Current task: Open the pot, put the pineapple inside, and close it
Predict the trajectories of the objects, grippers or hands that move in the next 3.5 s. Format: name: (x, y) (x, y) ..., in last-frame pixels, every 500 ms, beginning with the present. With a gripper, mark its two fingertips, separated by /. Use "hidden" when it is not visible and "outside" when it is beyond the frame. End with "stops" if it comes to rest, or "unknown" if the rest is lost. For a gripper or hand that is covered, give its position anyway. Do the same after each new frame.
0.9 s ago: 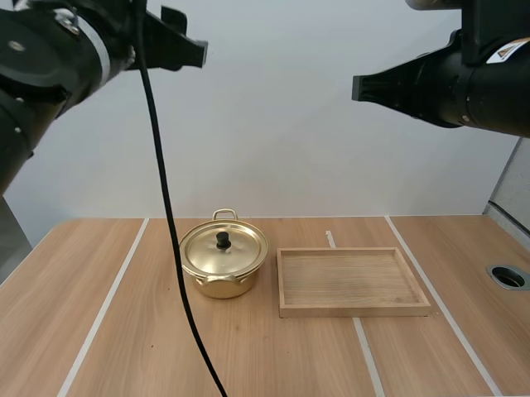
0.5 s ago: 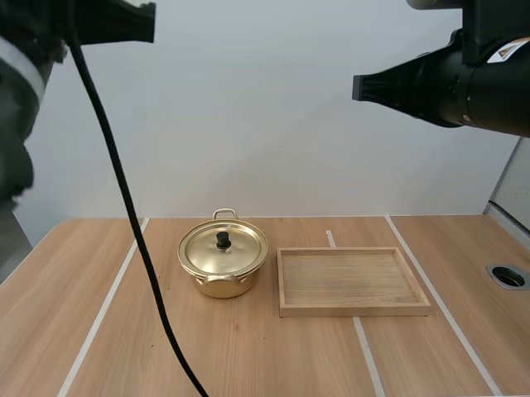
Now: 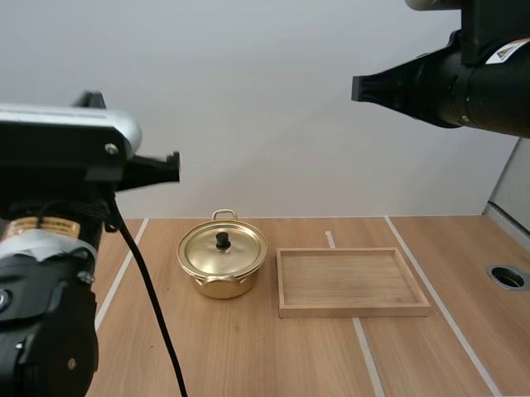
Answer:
robot's left gripper: (91, 95)/(91, 95) (145, 241)/(145, 241) (148, 280)/(148, 280) stops
robot's right gripper: (405, 87)/(405, 87) (405, 87)/(405, 87) (405, 87)/(405, 87) (405, 87)/(405, 87) (416, 111)/(416, 111) (377, 262)/(377, 262) (378, 291)/(378, 291) (378, 296)/(378, 296)

